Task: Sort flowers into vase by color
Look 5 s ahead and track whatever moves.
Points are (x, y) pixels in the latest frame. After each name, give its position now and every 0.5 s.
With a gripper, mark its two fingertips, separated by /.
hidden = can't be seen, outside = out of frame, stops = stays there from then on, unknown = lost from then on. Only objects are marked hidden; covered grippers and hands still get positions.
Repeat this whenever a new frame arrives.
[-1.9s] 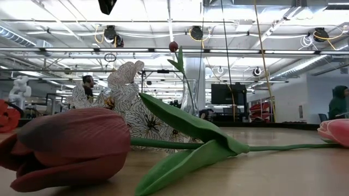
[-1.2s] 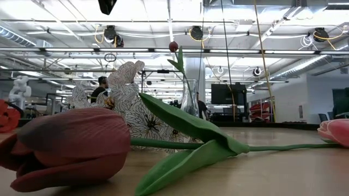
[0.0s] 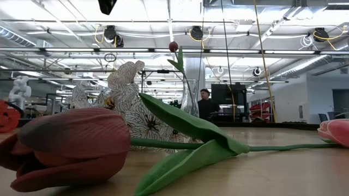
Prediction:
robot's left gripper: outside outside outside outside outside outside (156, 17)/(160, 7) (144, 48)/(149, 41) (114, 87)/(123, 84) (107, 109)/(117, 107) (94, 112)/(104, 111)
robot's right gripper: outside outside outside outside outside outside (311, 76)/(311, 77) (263, 84)/(263, 84) (256, 90)/(256, 90) stops

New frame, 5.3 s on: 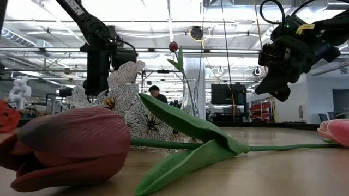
red flower bunch: hidden hidden hidden (124, 41) (154, 30) (181, 25) (188, 36) (191, 46) (192, 55) (192, 60) (192, 64)
robot's left gripper: (91, 124)/(101, 124) (91, 130)/(101, 130) (104, 115)/(105, 115) (126, 40)/(126, 40) (164, 4)/(165, 4) (181, 6)/(181, 6) (188, 33)/(189, 33) (190, 47)/(192, 46) (189, 60)/(191, 59) (189, 64)/(191, 63) (188, 67)/(194, 63)

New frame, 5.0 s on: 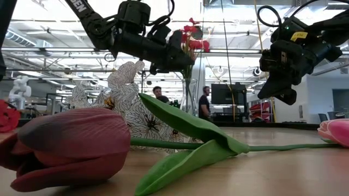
robot's left gripper: (188, 67)/(194, 63) (177, 60)/(184, 55) (165, 61)/(171, 54) (163, 60)/(169, 52) (162, 60)/(169, 52) (160, 64)/(166, 57) (143, 80)/(147, 75) (122, 91)/(123, 88) (120, 91)/(119, 88) stops
robot's right gripper: (258, 97)/(258, 97) (258, 98)/(258, 98) (258, 97)/(258, 97) (258, 97)/(258, 97) (258, 98)/(258, 98) (281, 103)/(281, 103) (323, 94)/(323, 94) outside outside outside outside

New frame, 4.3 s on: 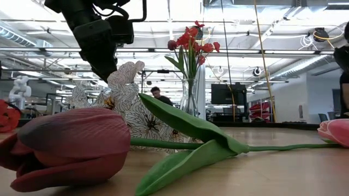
pink tulip: (336, 133) (335, 132) (335, 131) (332, 124) (320, 89) (311, 40) hidden hidden hidden hidden hidden
dark red tulip: (145, 144) (147, 144) (150, 144) stops
robot's left gripper: (120, 91)/(119, 88) (120, 91)/(119, 88) (120, 91)/(119, 88) (120, 91)/(119, 88) (120, 89)/(119, 84) (119, 81)/(119, 73) (117, 76)/(121, 58) (138, 80)/(146, 55) (144, 78)/(154, 51) (143, 81)/(153, 56) (144, 80)/(155, 55)
robot's right gripper: outside outside outside outside outside (342, 56)/(342, 56) outside outside outside outside outside

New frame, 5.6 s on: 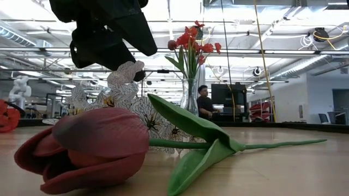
robot's left gripper: (143, 80)/(154, 57) (144, 80)/(155, 56) (146, 79)/(158, 57) (146, 79)/(158, 57) (146, 79)/(158, 57) (147, 79)/(158, 57) (146, 79)/(158, 57) (146, 79)/(158, 57) (147, 79)/(159, 56) (148, 91)/(164, 74) (141, 101)/(151, 90)
robot's right gripper: outside outside outside outside outside outside outside outside outside (345, 32)/(345, 34) (344, 60)/(344, 61)

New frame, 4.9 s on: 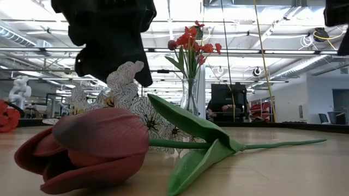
dark red tulip: (153, 144) (153, 144) (153, 144) (153, 144) (153, 144) (139, 131) (162, 60) (180, 34) (187, 33) (174, 37) (139, 48)
white patterned flower bunch: (131, 112) (131, 112) (131, 112) (131, 112) (131, 112) (107, 114) (105, 116) stops
robot's left gripper: (138, 100)/(150, 88) (190, 66)/(200, 52) (236, 95)/(250, 84) (241, 115)/(260, 108) (217, 160)/(237, 167) (166, 143)/(166, 143) (175, 64)/(175, 63) (199, 47)/(199, 47) (199, 45)/(200, 44) (181, 48)/(182, 47) (140, 55)/(141, 55)
robot's right gripper: (341, 53)/(341, 53) (326, 71)/(326, 71) (314, 72)/(314, 72) (313, 72)/(313, 72) (313, 71)/(313, 71) (311, 70)/(311, 70) (311, 70)/(311, 70) (294, 57)/(294, 57) (272, 42)/(272, 42) (269, 43)/(269, 43) (276, 48)/(276, 48)

